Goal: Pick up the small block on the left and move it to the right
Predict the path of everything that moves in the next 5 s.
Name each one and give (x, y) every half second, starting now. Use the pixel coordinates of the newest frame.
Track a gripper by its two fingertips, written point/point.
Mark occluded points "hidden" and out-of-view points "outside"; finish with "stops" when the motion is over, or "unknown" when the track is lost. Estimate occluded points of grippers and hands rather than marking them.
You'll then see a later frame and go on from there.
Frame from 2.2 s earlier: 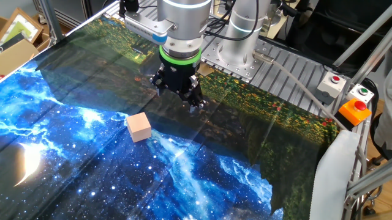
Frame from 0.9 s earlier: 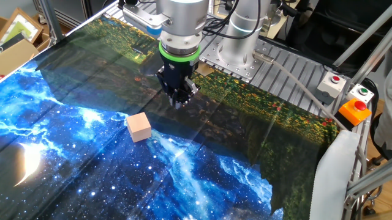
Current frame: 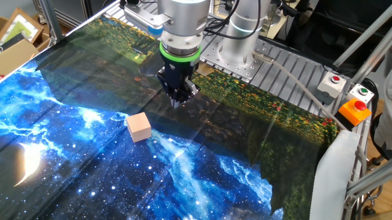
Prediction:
black two-finger gripper: (173, 106)/(176, 108) (170, 103)/(179, 109) (167, 101)/(181, 111) (167, 101)/(181, 111) (167, 100)/(181, 110) (167, 100)/(181, 110) (167, 100)/(181, 110) (167, 99)/(181, 110) (153, 100)/(165, 112) (136, 103)/(145, 116) (135, 103)/(144, 116)

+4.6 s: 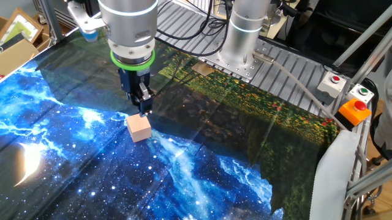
black two-finger gripper: (136, 103)/(145, 116) (135, 103)/(144, 116) (135, 103)/(143, 116) (135, 103)/(144, 115) (135, 102)/(143, 114) (134, 101)/(142, 113) (134, 102)/(141, 115) (133, 104)/(140, 117) (133, 108)/(141, 122) stops

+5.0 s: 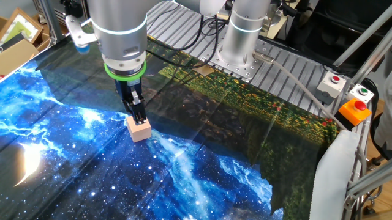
black two-finger gripper: (134, 110)/(141, 123) (135, 117)/(145, 137) (135, 118)/(145, 139) (135, 119)/(145, 140) (135, 120)/(145, 141) (135, 121)/(145, 142) (136, 122)/(145, 140) (136, 122)/(144, 139) (136, 122)/(144, 139) (136, 122)/(144, 139) (134, 113)/(142, 130)

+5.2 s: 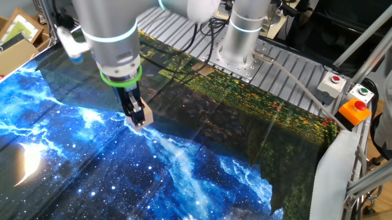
small wooden block: (138, 114) (141, 111) (141, 111) (141, 111) (141, 111) (171, 116) (184, 119) (186, 119) (185, 125) (166, 141) (166, 141)
black two-finger gripper: (133, 108)/(141, 125) (135, 105)/(143, 122) (135, 105)/(143, 122) (135, 105)/(143, 122) (135, 105)/(143, 122) (163, 110)/(176, 125) (176, 113)/(190, 128) (178, 114)/(192, 129) (179, 114)/(192, 130) stops

